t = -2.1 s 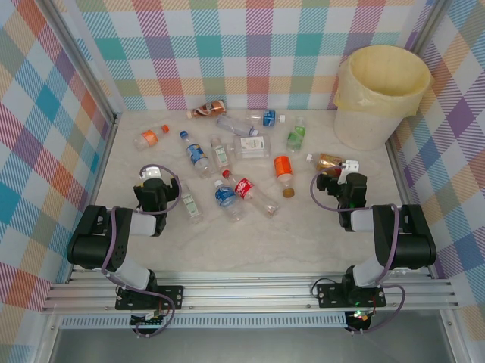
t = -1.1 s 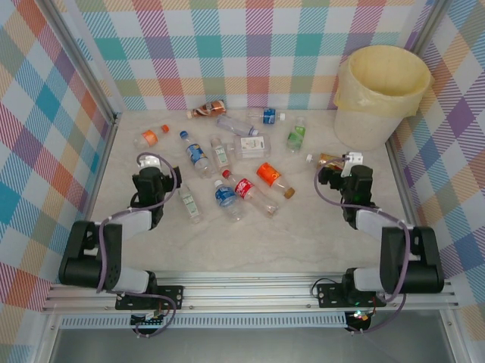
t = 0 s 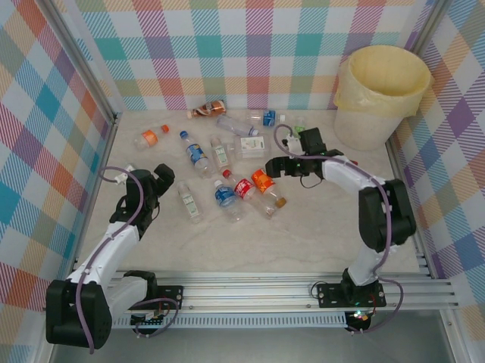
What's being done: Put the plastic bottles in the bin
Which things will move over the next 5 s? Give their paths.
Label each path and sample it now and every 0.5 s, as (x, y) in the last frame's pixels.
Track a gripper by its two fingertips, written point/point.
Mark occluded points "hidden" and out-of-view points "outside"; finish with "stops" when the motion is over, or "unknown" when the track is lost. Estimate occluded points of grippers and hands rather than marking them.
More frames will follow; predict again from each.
orange-label bottle with gold cap: (268, 188) (268, 189) (268, 190) (274, 181) (292, 158) (318, 120) (357, 59) (374, 51) hidden hidden hidden
robot's left gripper: (147, 189)/(165, 170) (148, 192)/(165, 172) (149, 194)/(166, 174) (149, 195)/(167, 176) (153, 194)/(170, 176) (156, 203)/(173, 183) (160, 207)/(177, 187) (160, 207)/(178, 187) (161, 209)/(179, 190) stops
robot's right gripper: (268, 170)/(287, 168) (265, 174)/(283, 171) (256, 177)/(275, 174) (257, 183)/(274, 180) (270, 176)/(283, 173) (305, 112)/(321, 112) (353, 41)/(369, 44) (375, 34)/(392, 40) (366, 38)/(384, 42) (363, 46)/(381, 50) (352, 59)/(370, 63)

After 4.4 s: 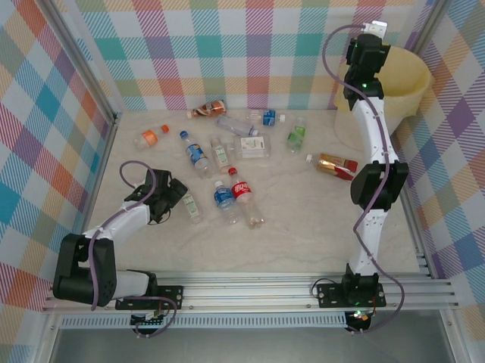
orange-label bottle with gold cap: hidden hidden (349, 68) (359, 68) (364, 71) (362, 76) (356, 80) hidden hidden hidden hidden
white bin with yellow liner: (379, 97) (375, 99) (375, 98) (375, 98) (375, 98) (373, 100) (367, 102) stops
robot's left gripper: (162, 209)/(180, 190) (163, 210)/(180, 191) (162, 210)/(180, 191) (162, 210)/(180, 191) (163, 211)/(181, 192) (163, 211)/(181, 193) (163, 211)/(181, 193) (162, 208)/(181, 190) (177, 212)/(202, 202) (183, 217)/(203, 212) (186, 209)/(202, 206)
robot's right gripper: (363, 42)/(382, 45) (357, 57)/(375, 60) (340, 68)/(358, 73) (352, 64)/(367, 70) (361, 70)/(375, 77) (352, 75)/(365, 82) (340, 78)/(354, 88) (350, 67)/(371, 81) (333, 102)/(353, 112) (328, 114)/(348, 122) (315, 120)/(334, 126)

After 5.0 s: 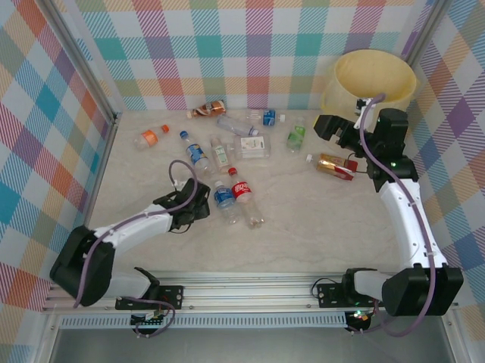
clear bottle with white and green label: (190, 197) (221, 147) (261, 133) (267, 135) (272, 130) (288, 110) hidden hidden hidden hidden hidden
robot's left gripper: (186, 210)/(202, 206) (211, 166)/(225, 167) (257, 151)/(264, 157) (265, 155)/(270, 160) (265, 152)/(272, 159) (253, 150)/(267, 158) (247, 153)/(263, 159) (244, 156)/(262, 161) (242, 156)/(261, 160) (225, 157)/(248, 156) (199, 166)/(223, 156)
robot's right gripper: (315, 120)/(334, 126) (296, 119)/(313, 125) (271, 126)/(283, 127) (268, 118)/(275, 118) (270, 116)/(274, 117) (313, 81)/(322, 83) (389, 59)/(397, 67) (386, 75)/(395, 85) (385, 73)/(399, 88) (365, 69)/(388, 84) (331, 87)/(355, 88)

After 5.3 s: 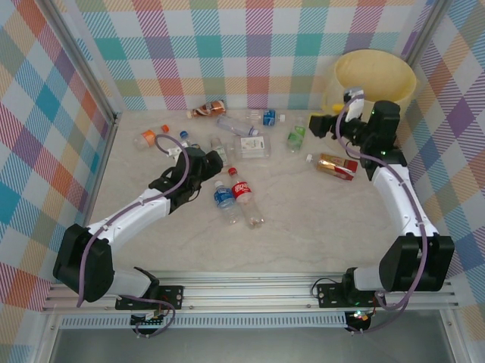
gold and red label bottle: (333, 166) (333, 166) (333, 166) (333, 166) (333, 168) (331, 164) (329, 132) (327, 99) (342, 75) (383, 66) (397, 67)
robot's left gripper: (190, 171)/(213, 158) (186, 178)/(208, 164) (185, 182)/(207, 167) (185, 184)/(207, 169) (185, 186)/(207, 171) stops
robot's right gripper: (310, 115)/(332, 107) (289, 160)/(306, 144) (303, 176)/(316, 155) (320, 172)/(331, 150) (326, 177)/(335, 158) (323, 178)/(330, 165) (309, 150)/(320, 138) (303, 108)/(316, 101) (331, 57)/(348, 57) (375, 59)/(389, 67) (392, 60)/(405, 73)

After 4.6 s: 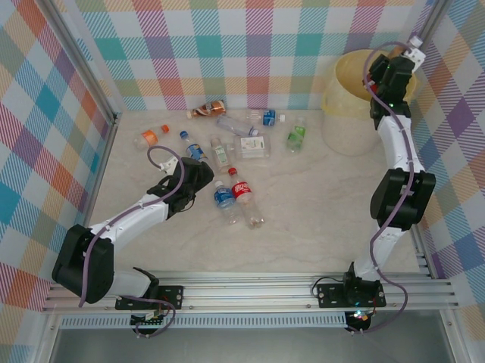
gold and red label bottle: (392, 64) (399, 67) (383, 85) (371, 99) hidden hidden (362, 106) stops
blue-label bottle with white cap: (227, 202) (227, 202) (227, 202) (227, 202) (227, 202) (227, 202) (227, 202) (228, 202) (229, 197) (240, 179) (257, 157)
robot's left gripper: (182, 185)/(203, 170) (182, 186)/(203, 171) (182, 189)/(203, 173) (185, 186)/(206, 171) (183, 178)/(205, 164) (195, 190)/(217, 176) (212, 213)/(237, 205) (214, 222)/(237, 217) (218, 219)/(234, 217) (226, 196)/(240, 195) (259, 174)/(266, 175)
robot's right gripper: (385, 59)/(398, 68) (391, 58)/(406, 72) (391, 54)/(410, 72) (375, 61)/(398, 79) (345, 74)/(371, 83) (295, 127)/(316, 129) (305, 132)/(328, 139) (308, 134)/(331, 142) (306, 133)/(330, 140) (285, 143)/(303, 146) (262, 153)/(275, 154)

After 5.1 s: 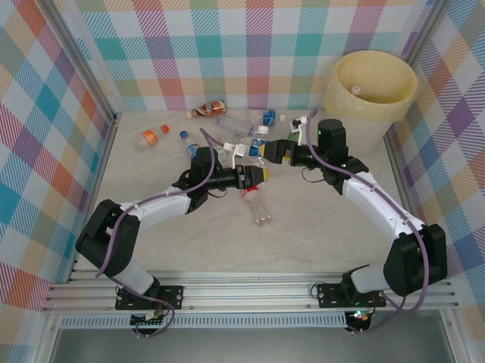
gold and red label bottle: (362, 106) (362, 106) (362, 106) (362, 106) (362, 106) hidden hidden hidden (345, 107) stops
blue-label bottle with white cap: (259, 155) (262, 152) (272, 146) (292, 136) (314, 94) (361, 61) hidden hidden (353, 93) hidden hidden
Coca-Cola bottle: (253, 195) (250, 197) (245, 198) (239, 201) (238, 201) (238, 201) (238, 201) (239, 201) (240, 201) (243, 199) (246, 198)
white bin with yellow liner: (368, 103) (368, 103) (368, 103) (368, 103) (368, 103) (368, 103) (368, 103) (361, 105) (355, 107) stops
robot's left gripper: (261, 173)/(268, 173) (266, 171)/(272, 172) (267, 169)/(275, 170) (245, 177)/(261, 175) (218, 206)/(238, 199) (221, 210)/(241, 203) (222, 211)/(243, 203) (223, 212)/(243, 204) (223, 210)/(244, 203) (216, 206)/(238, 199) (195, 178)/(219, 168)
robot's right gripper: (261, 149)/(274, 151) (255, 147)/(263, 150) (259, 144)/(266, 145) (282, 136)/(295, 138) (307, 92)/(325, 91) (355, 56)/(372, 59) (350, 66)/(366, 69) (338, 78)/(352, 82) (352, 63)/(368, 73) (359, 63)/(379, 78) (349, 64)/(373, 78)

